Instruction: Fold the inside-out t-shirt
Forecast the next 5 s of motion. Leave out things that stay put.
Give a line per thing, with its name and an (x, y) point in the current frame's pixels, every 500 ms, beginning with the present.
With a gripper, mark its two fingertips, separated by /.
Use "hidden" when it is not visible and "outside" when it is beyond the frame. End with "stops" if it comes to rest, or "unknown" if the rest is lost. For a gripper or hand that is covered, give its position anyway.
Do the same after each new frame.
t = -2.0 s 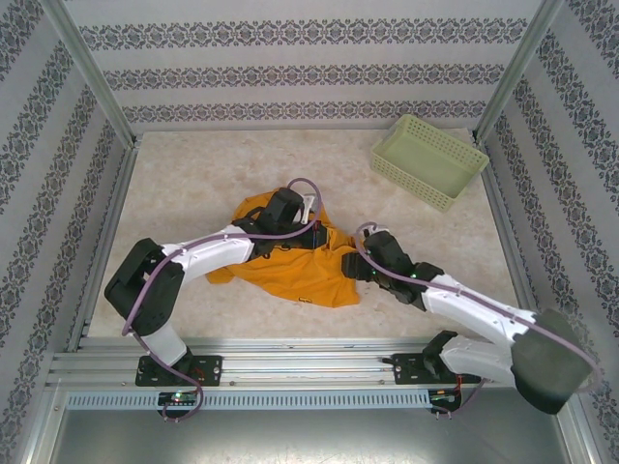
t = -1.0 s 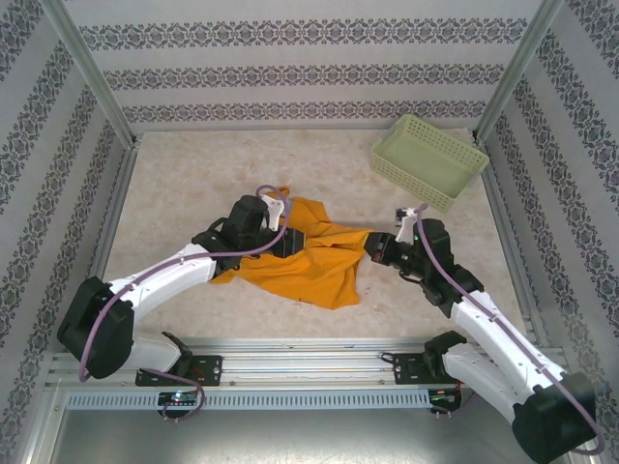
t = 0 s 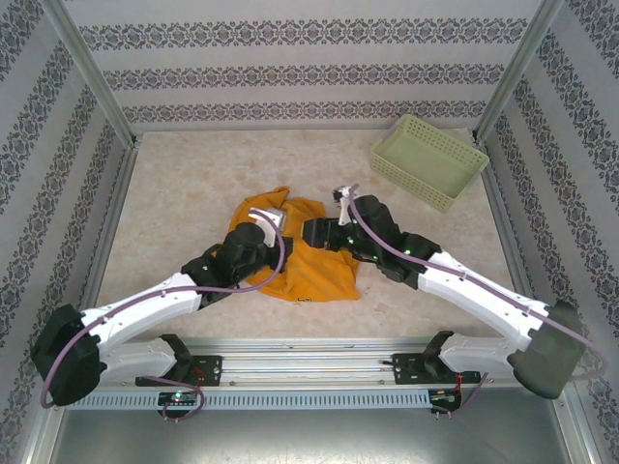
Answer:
orange t-shirt: (290, 249) (284, 246) (294, 234) (317, 234) (343, 251) (347, 251) (353, 240) (360, 234) (354, 208) (311, 251) (300, 259)
robot's left gripper: (291, 237)/(291, 237) (228, 244)/(229, 244) (222, 240)/(223, 240) (234, 239)/(250, 235) (270, 250)/(299, 252) (313, 254)/(313, 254) (305, 194)/(311, 197) (328, 243)/(342, 255) (307, 184)/(307, 184) (231, 230)/(234, 229) (228, 242)/(254, 239)
robot's right gripper: (305, 226)/(323, 226) (347, 255)/(370, 260) (363, 222)/(363, 222) (360, 184)/(360, 184) (343, 201)/(343, 201) (350, 198)/(350, 198) (389, 170)/(389, 170) (370, 168)/(370, 168) (408, 135)/(408, 135) (311, 194)/(311, 194) (320, 203)/(348, 198)

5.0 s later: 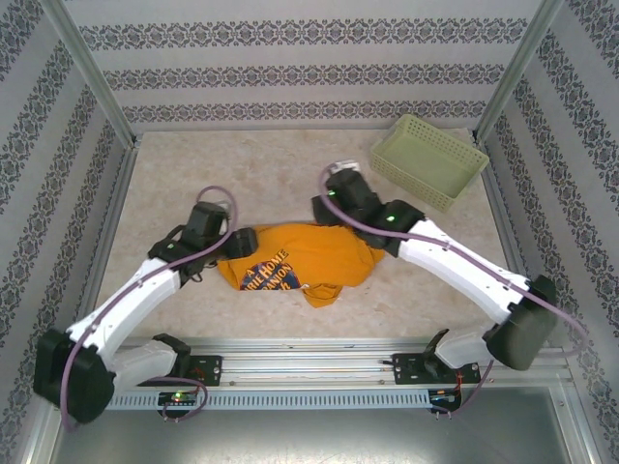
orange t-shirt: (300, 259) (300, 259) (301, 255) (289, 226) (302, 248) (303, 256) stops
robot's left gripper: (227, 243)/(252, 239) (249, 236)/(273, 232) (268, 239)/(269, 238) (256, 179)/(256, 179) (255, 274)/(263, 273) (258, 260)/(277, 262) (263, 271)/(285, 275) (267, 270)/(294, 278) (283, 260)/(309, 267) (304, 257)/(305, 257) (314, 253)/(314, 254)
robot's right gripper: (319, 203)/(346, 198) (333, 220)/(361, 223) (335, 225)/(336, 225) (337, 170)/(337, 170) (352, 274)/(365, 272) (327, 266)/(348, 260) (322, 253)/(322, 253) (321, 241)/(321, 241) (313, 234)/(313, 234) (333, 237)/(338, 237) (317, 286)/(327, 283)

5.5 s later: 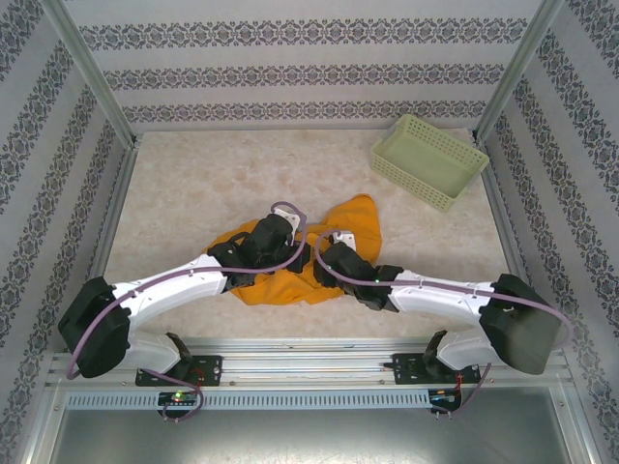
robot's left gripper: (308, 250)/(308, 250) (304, 248)/(304, 248) (290, 229)/(292, 229) (272, 254)/(288, 255) (265, 263)/(285, 265) (278, 266)/(297, 268) (298, 278)/(312, 281) (287, 282)/(287, 282) (281, 285)/(281, 285) (280, 286)/(280, 286) (277, 282)/(277, 282)
robot's right gripper: (319, 265)/(330, 264) (320, 258)/(329, 259) (321, 255)/(321, 255) (316, 282)/(316, 282) (312, 269)/(322, 267) (316, 262)/(325, 262) (320, 261)/(328, 262) (319, 264)/(326, 265) (299, 268)/(308, 268) (296, 270)/(308, 270) (297, 262)/(297, 262)

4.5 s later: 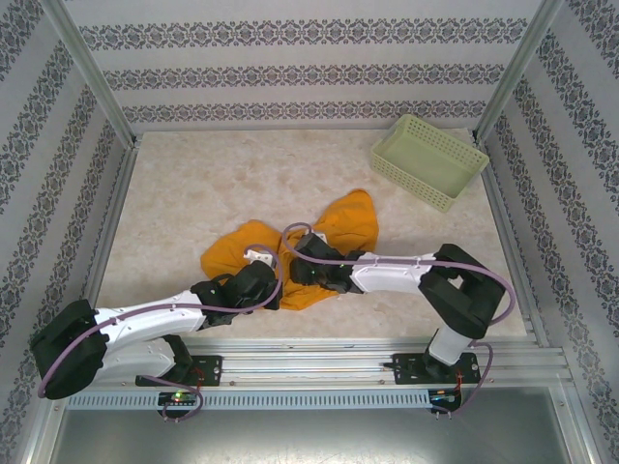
orange t-shirt: (295, 254) (303, 257) (311, 260) (312, 262) (312, 262) (312, 262) (307, 260) (301, 256) (300, 256) (304, 256) (306, 256)
robot's left gripper: (280, 286)/(280, 286) (277, 282)/(277, 282) (277, 275)/(286, 276) (283, 253)/(305, 261) (290, 254)/(299, 257) (295, 257)/(296, 257) (294, 255)/(294, 255) (274, 226)/(275, 226) (266, 224)/(276, 224) (242, 246)/(260, 246) (243, 258)/(260, 258)
robot's right gripper: (296, 270)/(307, 270) (297, 262)/(297, 262) (317, 267)/(317, 267) (312, 270)/(321, 269) (311, 267)/(321, 267) (310, 262)/(318, 262) (314, 259)/(314, 259) (317, 256)/(317, 256) (323, 233)/(324, 233) (292, 254)/(304, 253) (287, 248)/(294, 247)

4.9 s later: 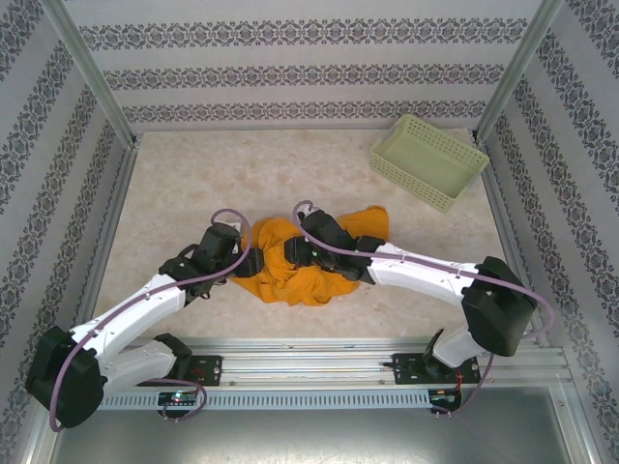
robot's left gripper: (242, 257)/(260, 257) (244, 259)/(261, 258) (250, 247)/(268, 249) (253, 247)/(271, 247) (242, 233)/(260, 231) (247, 242)/(265, 240) (260, 242)/(261, 241) (254, 235)/(254, 234) (266, 244)/(269, 243) (268, 243)/(269, 243) (252, 242)/(257, 242)
robot's right gripper: (288, 248)/(297, 247) (279, 233)/(279, 233) (272, 209)/(272, 209) (273, 227)/(285, 224) (296, 254)/(308, 251) (299, 262)/(311, 259) (299, 267)/(312, 264) (307, 271)/(318, 268) (294, 259)/(310, 255) (266, 255)/(281, 250) (273, 259)/(288, 253)

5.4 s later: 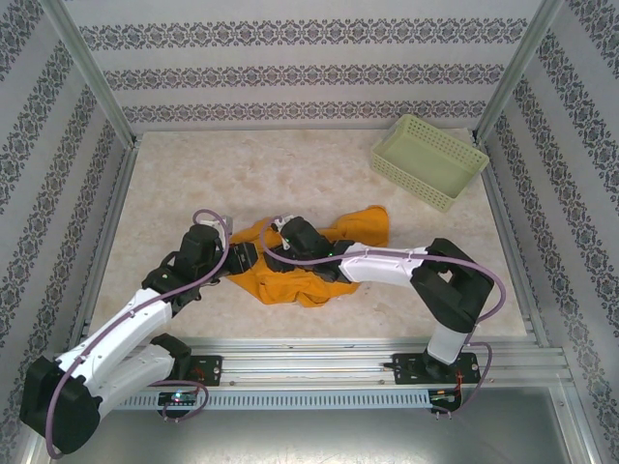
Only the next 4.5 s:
robot's left gripper: (245, 252)/(255, 250) (245, 259)/(258, 256) (253, 268)/(253, 268) (256, 258)/(272, 254) (263, 263)/(263, 263) (265, 275)/(265, 275) (268, 281)/(269, 281) (268, 282)/(268, 282) (262, 263)/(263, 263) (248, 253)/(271, 257)
robot's right gripper: (269, 255)/(282, 249) (278, 241)/(278, 241) (295, 233)/(295, 233) (303, 242)/(303, 242) (301, 234)/(301, 234) (311, 243)/(318, 244) (267, 253)/(289, 244) (290, 235)/(290, 235) (296, 218)/(296, 218) (304, 219)/(304, 219)

